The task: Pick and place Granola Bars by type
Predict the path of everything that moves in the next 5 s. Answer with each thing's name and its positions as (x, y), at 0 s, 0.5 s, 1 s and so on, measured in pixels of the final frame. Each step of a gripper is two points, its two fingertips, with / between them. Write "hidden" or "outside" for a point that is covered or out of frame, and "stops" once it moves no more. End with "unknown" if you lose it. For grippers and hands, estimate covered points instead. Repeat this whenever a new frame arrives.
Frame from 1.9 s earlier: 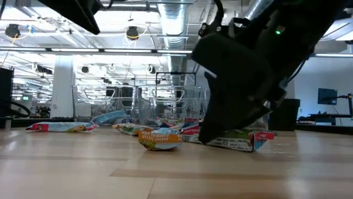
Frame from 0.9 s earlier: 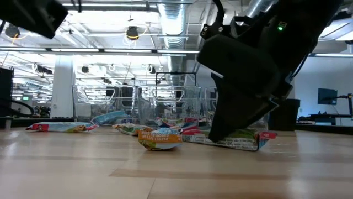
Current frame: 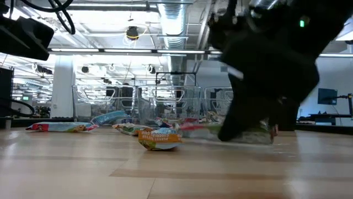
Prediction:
red-ended granola bar: (227, 134) (192, 67) (172, 57) (177, 78) (176, 106) (174, 122) stops
orange-ended granola bar: (160, 139) (160, 139) (160, 139) (160, 139) (160, 139) (160, 139) (160, 139) (160, 139) (162, 139) (173, 138) (175, 138)
robot's left gripper: (47, 55)/(29, 52) (47, 56)/(29, 53) (47, 56)/(29, 53) (45, 66)/(28, 63) (45, 68)/(29, 64) (50, 68)/(36, 64) (54, 72)/(43, 70) (55, 83)/(46, 83) (58, 83)/(50, 84) stops
robot's right gripper: (222, 138)/(225, 135) (184, 73)/(190, 74) (160, 60)/(167, 61) (169, 83)/(174, 83) (168, 82)/(181, 83) (148, 66)/(164, 68) (139, 44)/(164, 55) (147, 87)/(175, 94) (152, 120)/(181, 124) (146, 146)/(176, 148) (165, 155)/(187, 151)

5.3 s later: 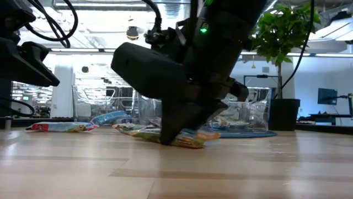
orange-ended granola bar: (178, 138) (189, 100) (202, 50) (200, 59) (209, 79) (216, 88) (217, 90) (230, 118) (232, 121) stops
robot's left gripper: (59, 83)/(51, 84) (59, 83)/(51, 84) (59, 82)/(51, 83) (59, 82)/(51, 83) (56, 84)/(48, 84) (55, 86)/(46, 85) (55, 85)/(47, 84) (55, 85)/(47, 84) (56, 85)/(48, 84) (59, 82)/(52, 82) (55, 102)/(49, 104)
robot's right gripper: (174, 153)/(183, 151) (177, 105)/(184, 104) (194, 45)/(200, 45) (193, 63)/(197, 62) (211, 88)/(215, 87) (218, 94)/(222, 93) (217, 93)/(221, 91) (212, 94)/(225, 87) (193, 71)/(206, 64) outside outside

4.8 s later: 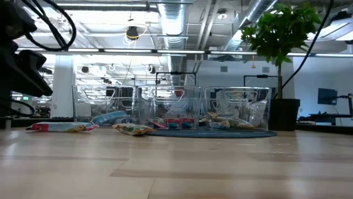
blue and red granola bar: (62, 127) (62, 127) (62, 127) (59, 128) (55, 130) (52, 131) (47, 132) (45, 133) (41, 133) (41, 128) (86, 88)
robot's left gripper: (52, 93)/(44, 94) (55, 111)/(51, 114) (52, 117)/(49, 121) (48, 122)/(43, 126) (46, 114)/(30, 114) (62, 96)/(30, 96) (68, 124)/(33, 133) (67, 142)/(35, 152) (61, 145)/(32, 153) (64, 137)/(43, 142) (94, 100)/(77, 103)

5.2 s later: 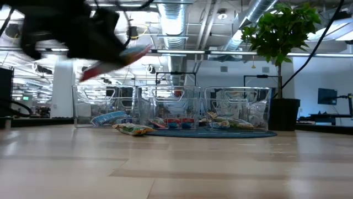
blue and red granola bar: (115, 63) (155, 58) (172, 73) (183, 95) (189, 113) (190, 119) stops
robot's left gripper: (133, 61)/(127, 65) (170, 48)/(173, 50) (176, 71)/(180, 70) (179, 79)/(185, 79) (173, 40)/(177, 37) (120, 26)/(116, 18) (65, 65)/(51, 56) (47, 68)/(23, 58) (39, 62)/(14, 53) (39, 65)/(14, 58) (40, 65)/(16, 58)
robot's right gripper: outside outside outside outside outside (177, 2)/(188, 3) (150, 38)/(162, 39) (122, 85)/(133, 84) (117, 97)/(131, 97) (123, 125)/(143, 122) (124, 130)/(143, 129)

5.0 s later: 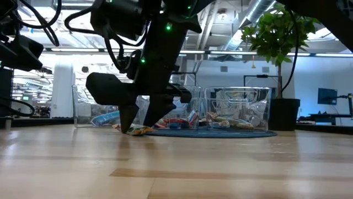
green and orange granola bar: (133, 129) (132, 129) (131, 123) (120, 87) (159, 60) (177, 50) (180, 53) (182, 56) (203, 61) (230, 66) (229, 85)
robot's left gripper: (40, 65)/(16, 58) (40, 65)/(16, 58) (40, 65)/(16, 57) (40, 65)/(16, 57) (40, 65)/(15, 57) (39, 65)/(15, 58) (39, 67)/(15, 61) (37, 82)/(14, 77) (31, 85)/(5, 79) (41, 73)/(20, 68) (49, 59)/(30, 53)
robot's right gripper: (124, 130)/(143, 129) (132, 129)/(139, 128) (133, 122)/(136, 121) (122, 88)/(126, 88) (178, 58)/(180, 58) (177, 51)/(179, 51) (182, 52)/(182, 52) (184, 56)/(184, 56) (195, 58)/(195, 58) (233, 68)/(233, 68) (231, 86)/(232, 85)

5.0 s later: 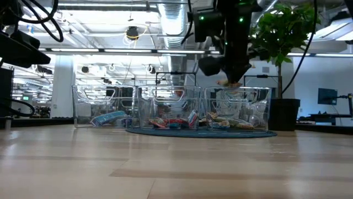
green and orange granola bar: (229, 85) (232, 113) stops
robot's left gripper: (49, 59)/(30, 53) (49, 59)/(31, 53) (52, 52)/(34, 47) (67, 42)/(62, 36) (72, 42)/(68, 40) (72, 42)/(68, 40) outside outside outside outside (89, 4)/outside
robot's right gripper: (231, 86)/(232, 85) (225, 86)/(235, 83) (218, 66)/(224, 60) (217, 24)/(224, 17) (227, 20)/(236, 14) outside outside outside outside outside outside

